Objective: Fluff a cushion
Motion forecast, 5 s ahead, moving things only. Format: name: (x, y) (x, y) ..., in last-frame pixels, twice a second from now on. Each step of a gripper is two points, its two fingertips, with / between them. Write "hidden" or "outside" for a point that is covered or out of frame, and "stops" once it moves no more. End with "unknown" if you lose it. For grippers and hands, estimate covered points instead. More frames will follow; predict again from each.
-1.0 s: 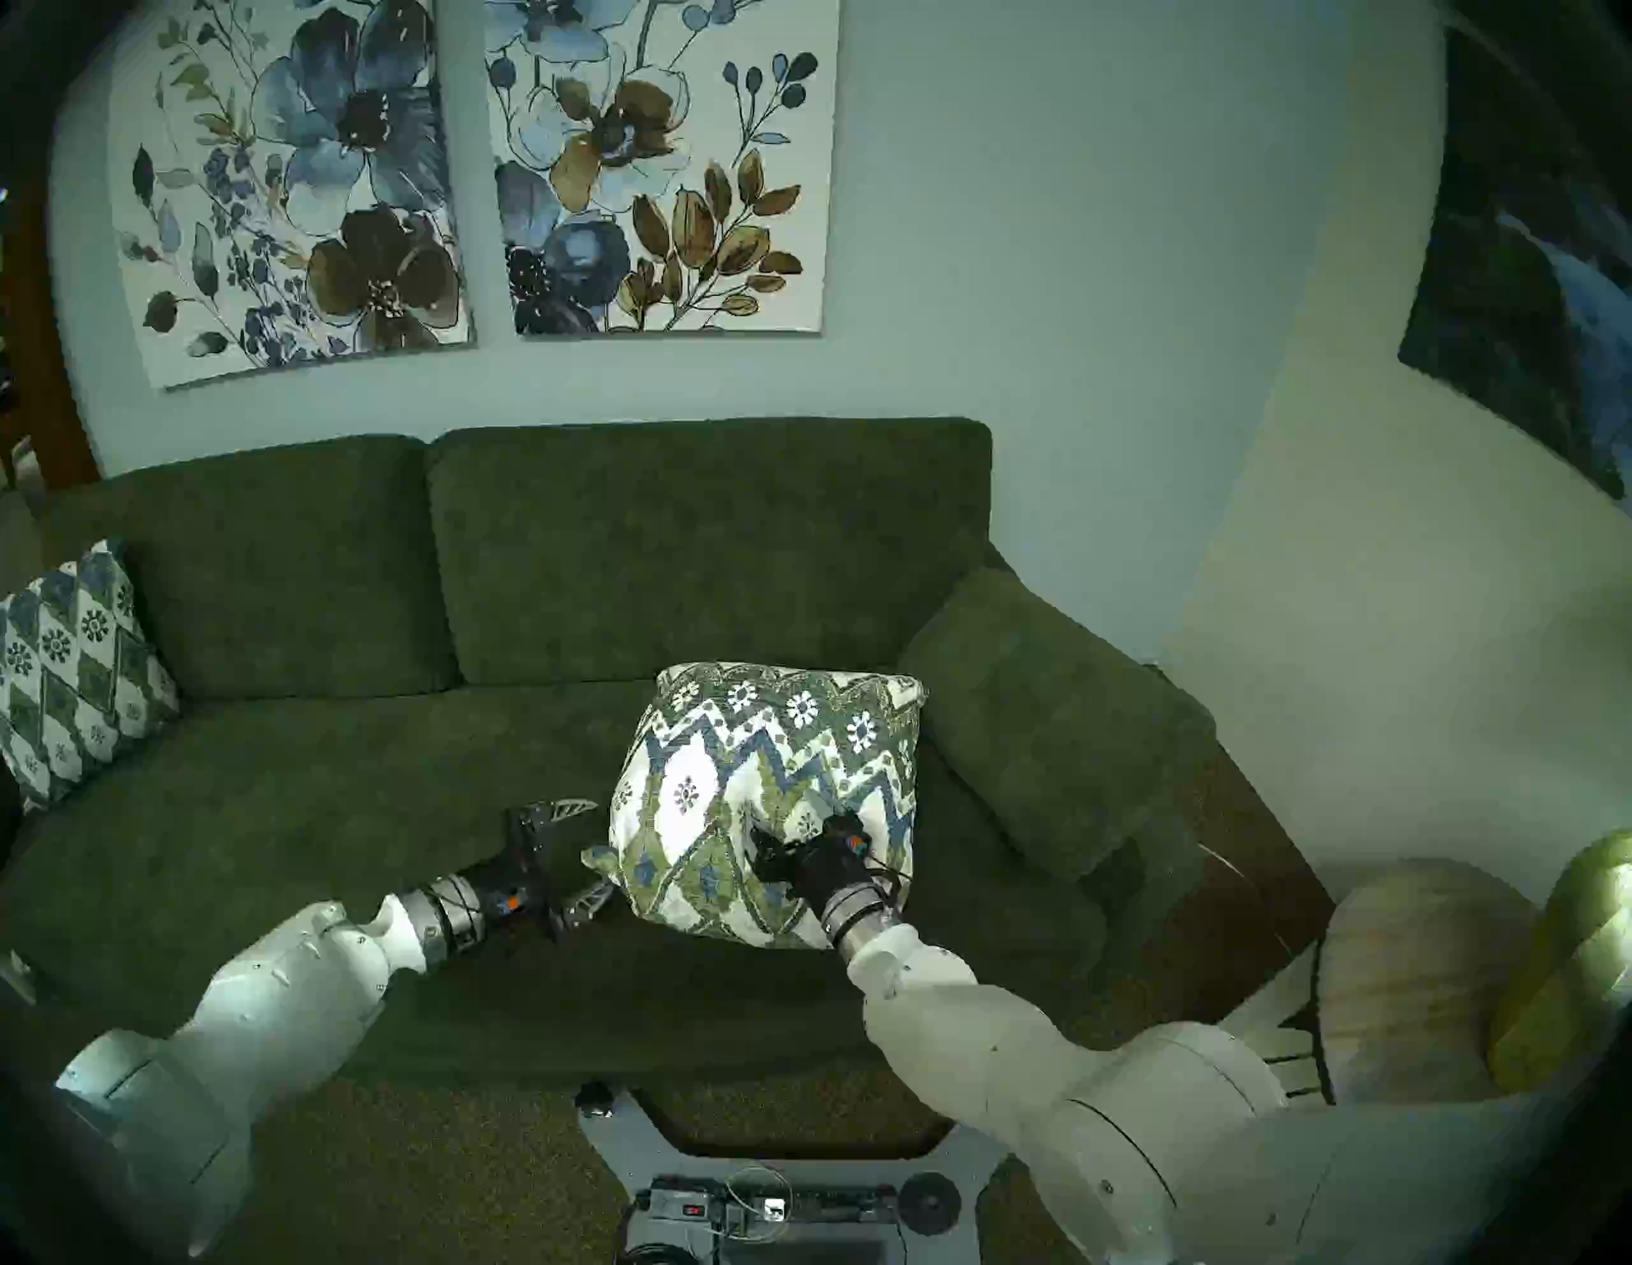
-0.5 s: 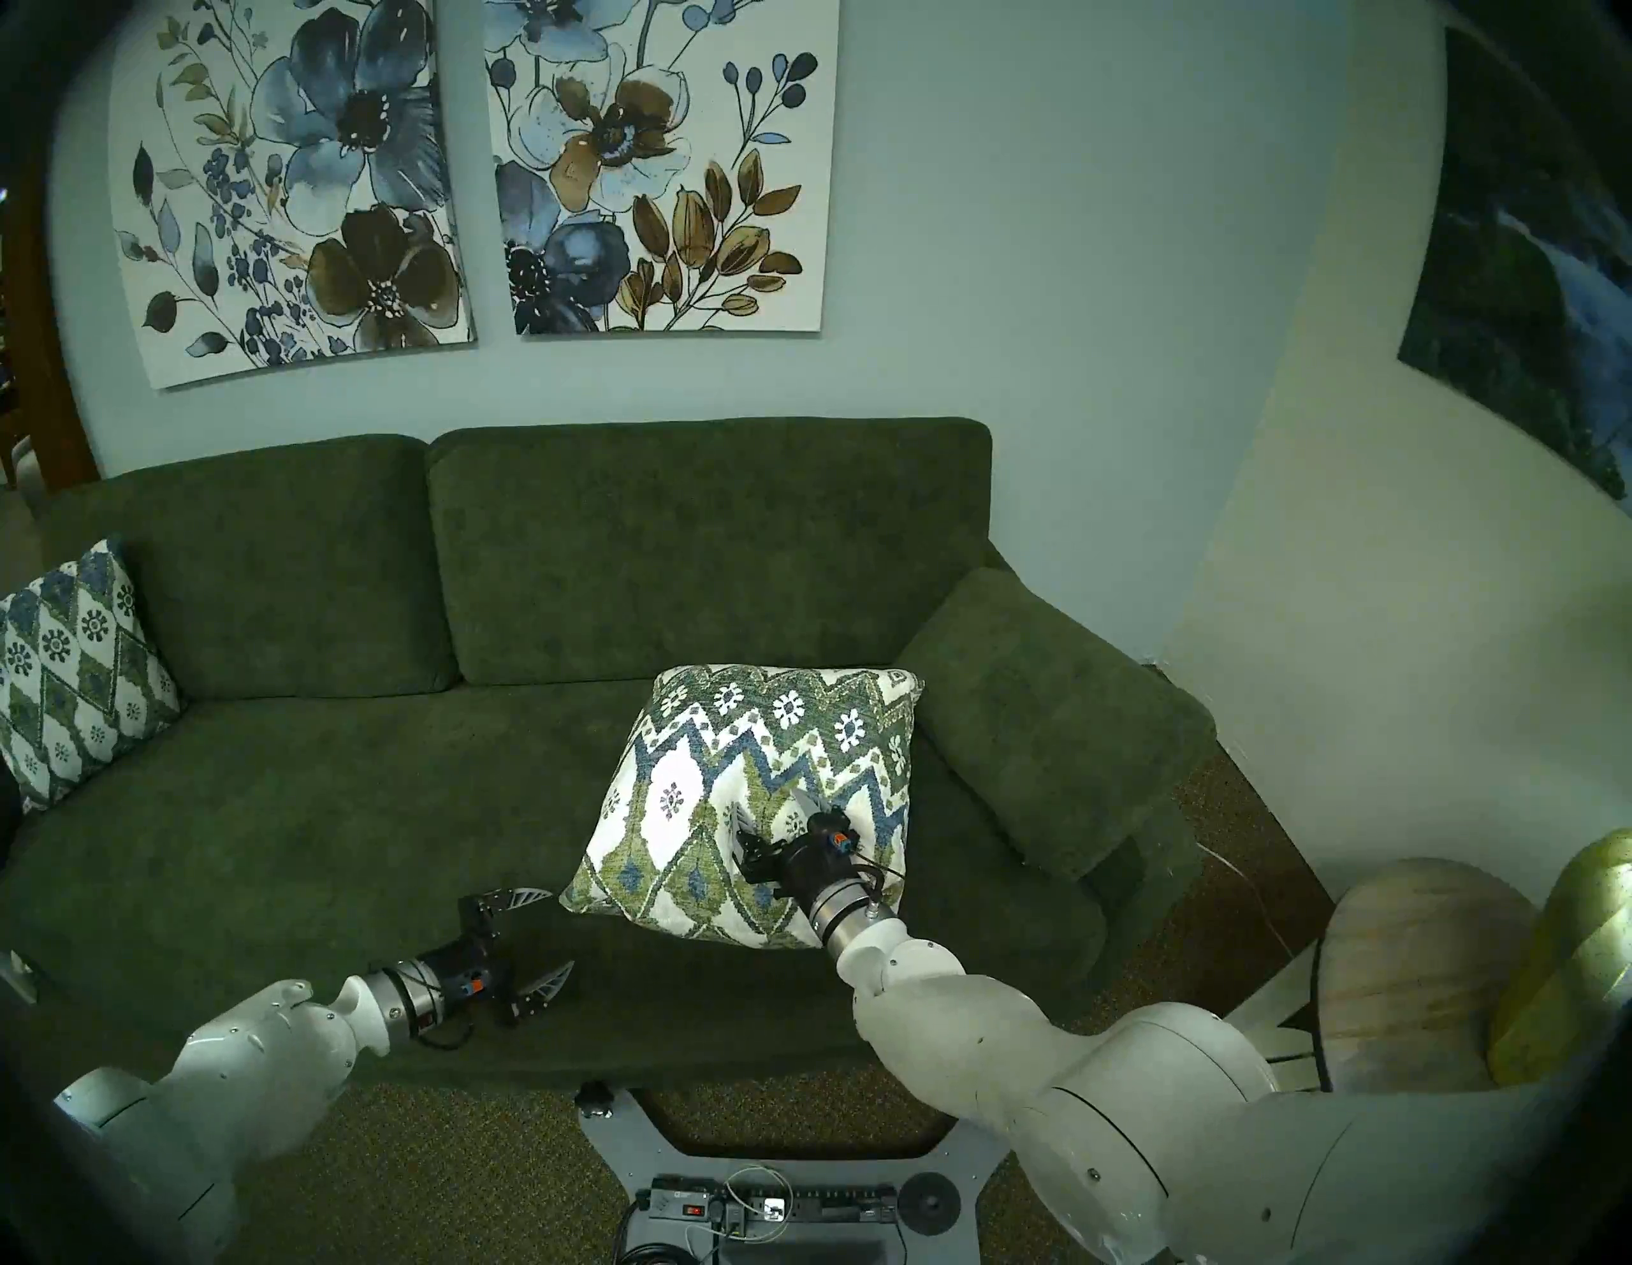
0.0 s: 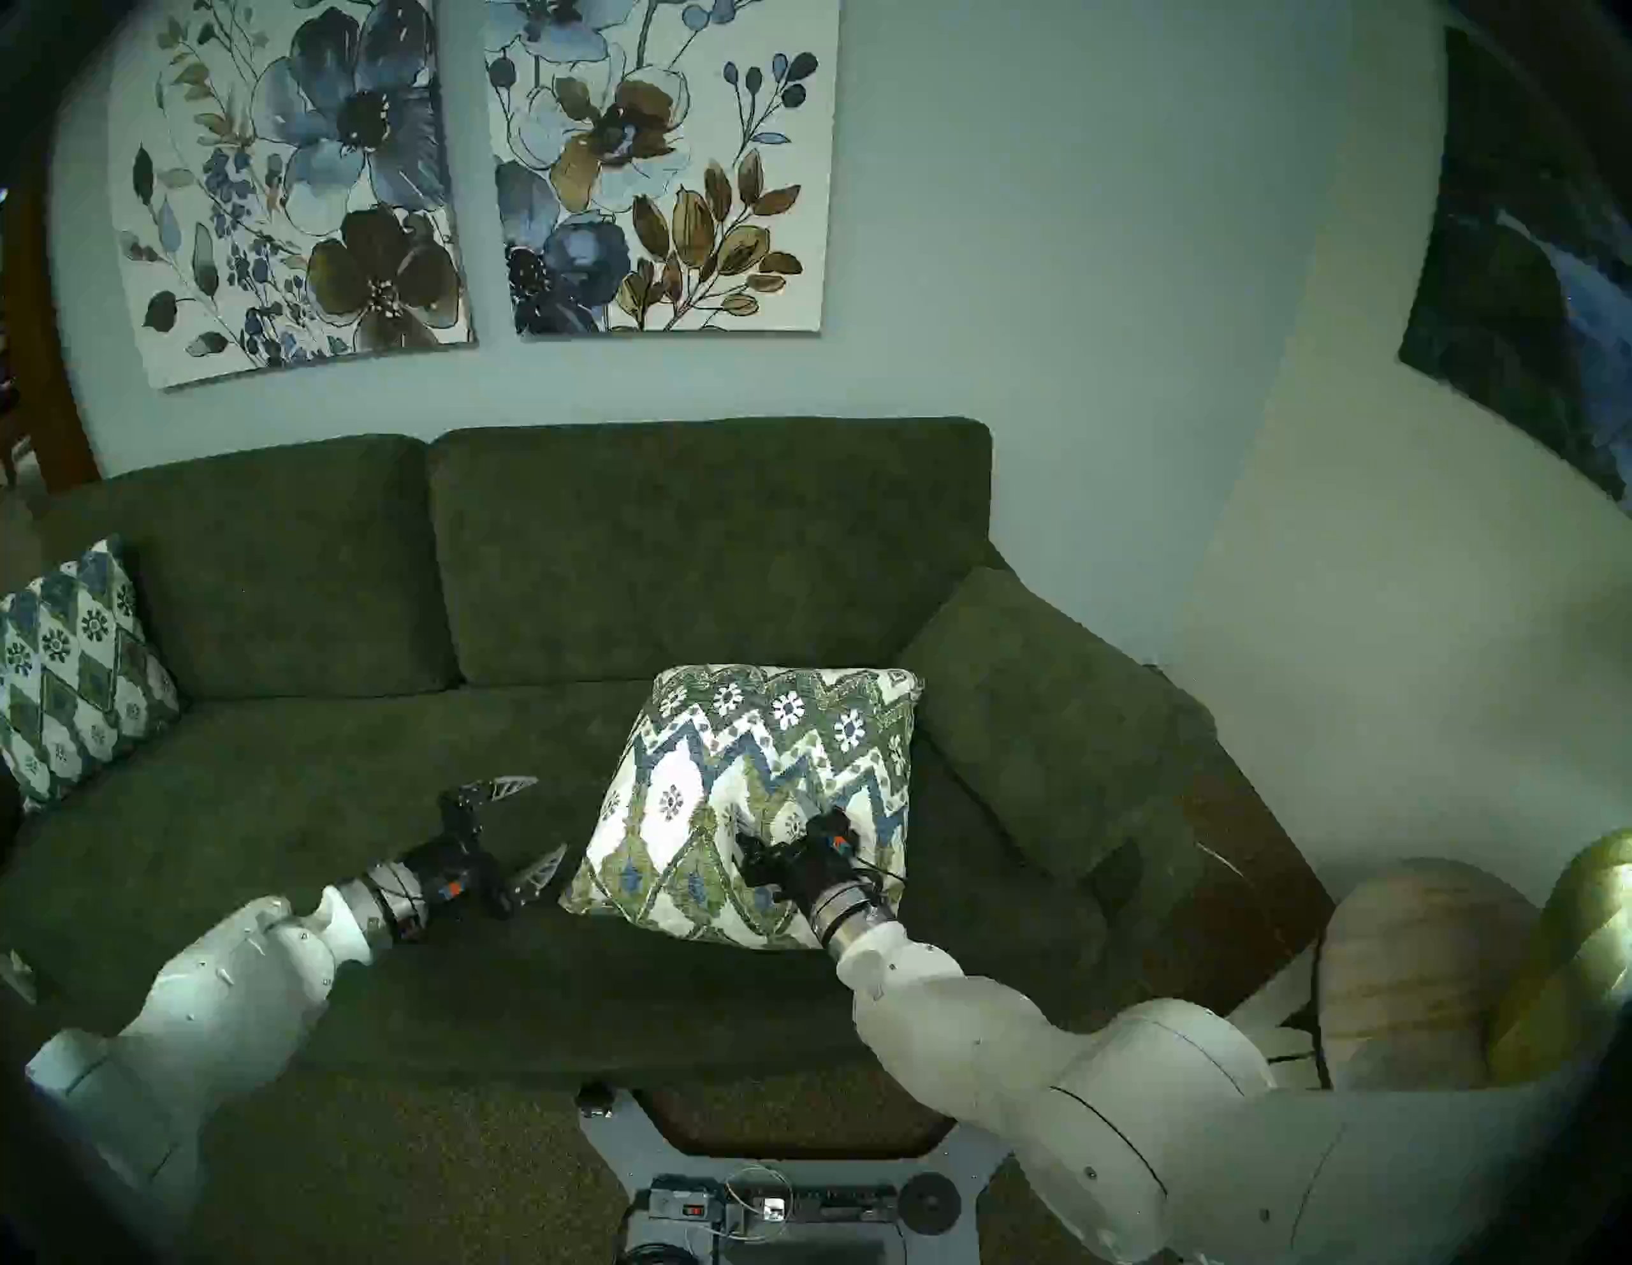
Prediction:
robot's left gripper: (507, 800)/(535, 864) (559, 682)/(593, 747) (634, 767)/(659, 829) (639, 790)/(665, 849) (644, 786)/(673, 841) (644, 777)/(674, 829) (650, 778)/(680, 828) (637, 792)/(668, 842) (629, 808)/(660, 859) (639, 774)/(671, 827) (647, 743)/(678, 801)
robot's right gripper: (804, 821)/(748, 838) (813, 831)/(757, 850) (825, 838)/(770, 859) (829, 851)/(775, 877) (841, 845)/(788, 877) (831, 739)/(777, 772) (842, 658)/(787, 691) (881, 816)/(829, 840) (866, 844)/(812, 862) (880, 849)/(824, 864) (884, 848)/(828, 862)

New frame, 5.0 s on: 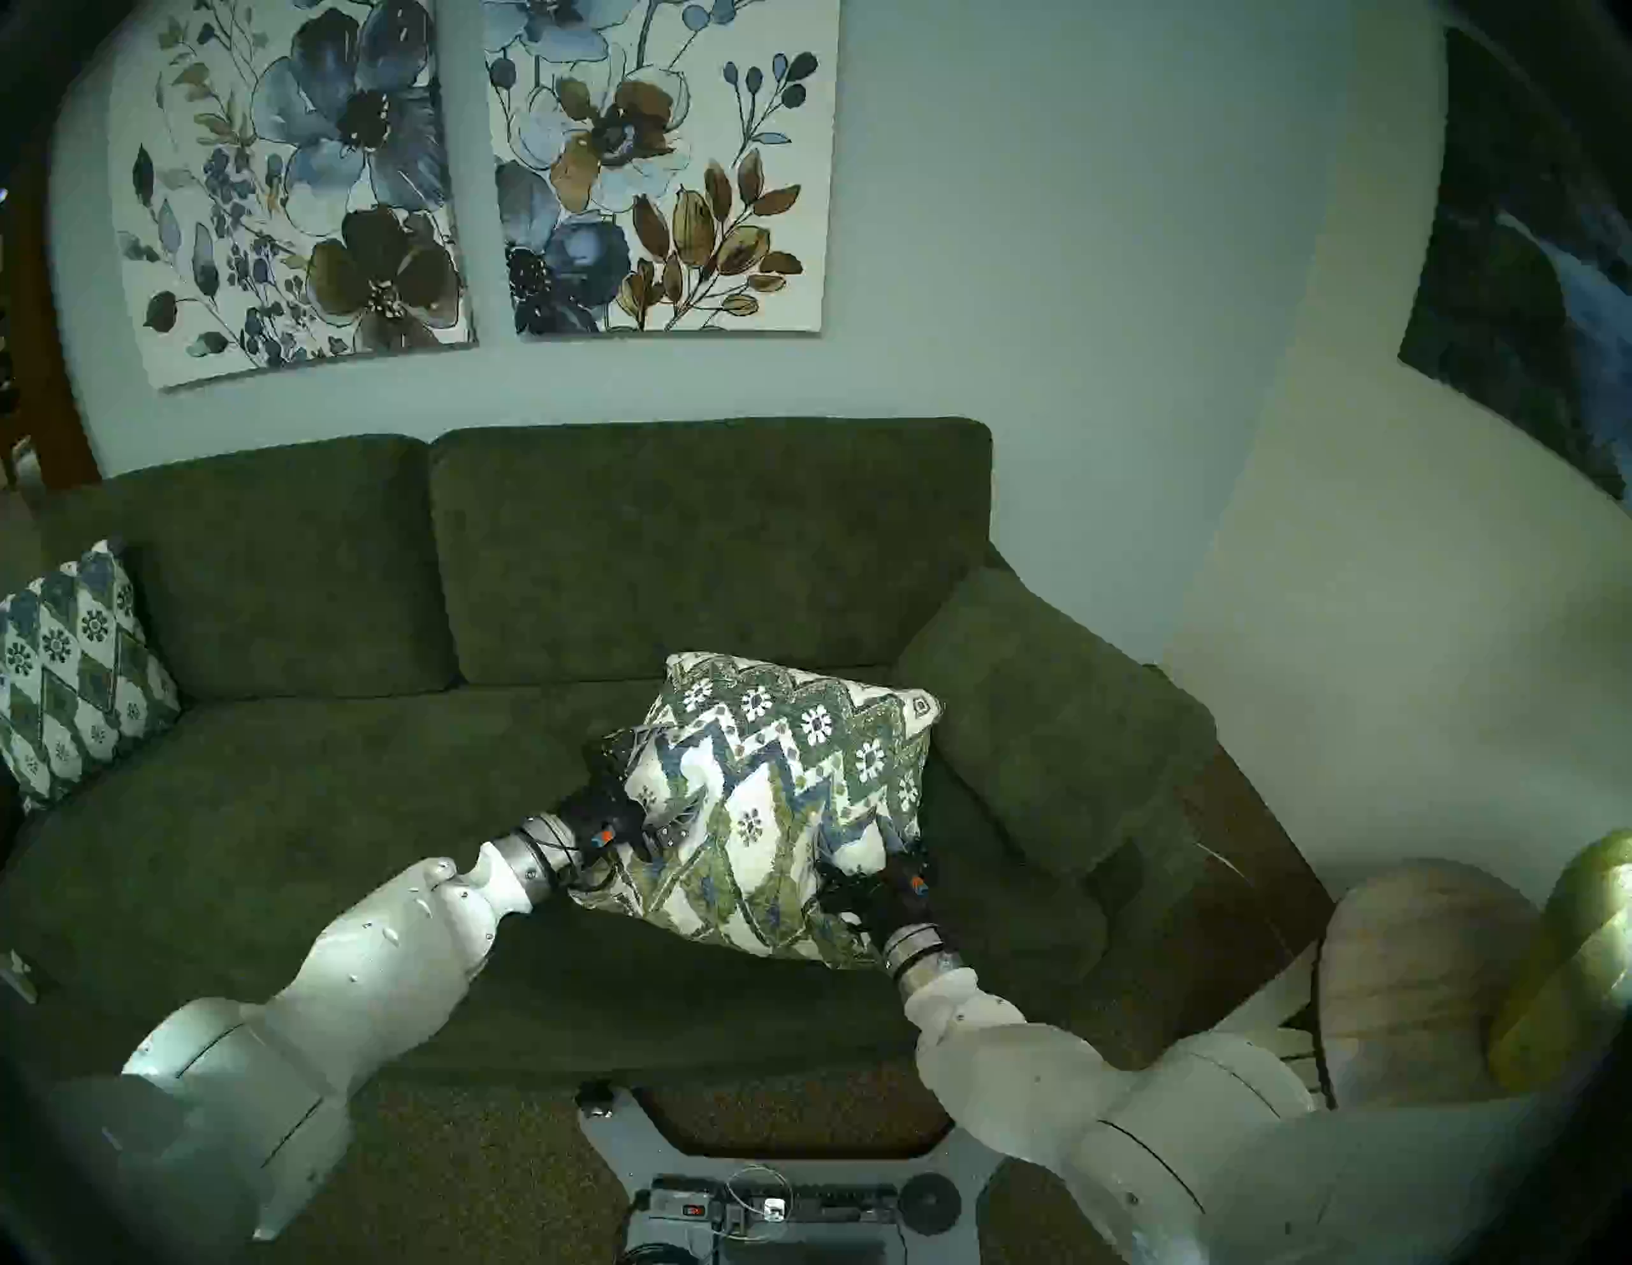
robot's left gripper: (647, 743)/(678, 801) (673, 719)/(703, 781) (693, 652)/(722, 716) (634, 542)/(672, 608) (665, 708)/(693, 769) (667, 728)/(693, 786) (666, 759)/(694, 809) (662, 707)/(695, 754) (665, 659)/(700, 707) (701, 636)/(737, 691) (658, 575)/(699, 633)
robot's right gripper: (884, 848)/(828, 862) (895, 852)/(838, 863) (906, 866)/(848, 877) (892, 887)/(835, 902) (888, 891)/(831, 908) (890, 891)/(833, 909) (895, 901)/(839, 922) (873, 845)/(818, 870) (856, 747)/(801, 774) (825, 657)/(767, 692) (892, 608)/(832, 643)

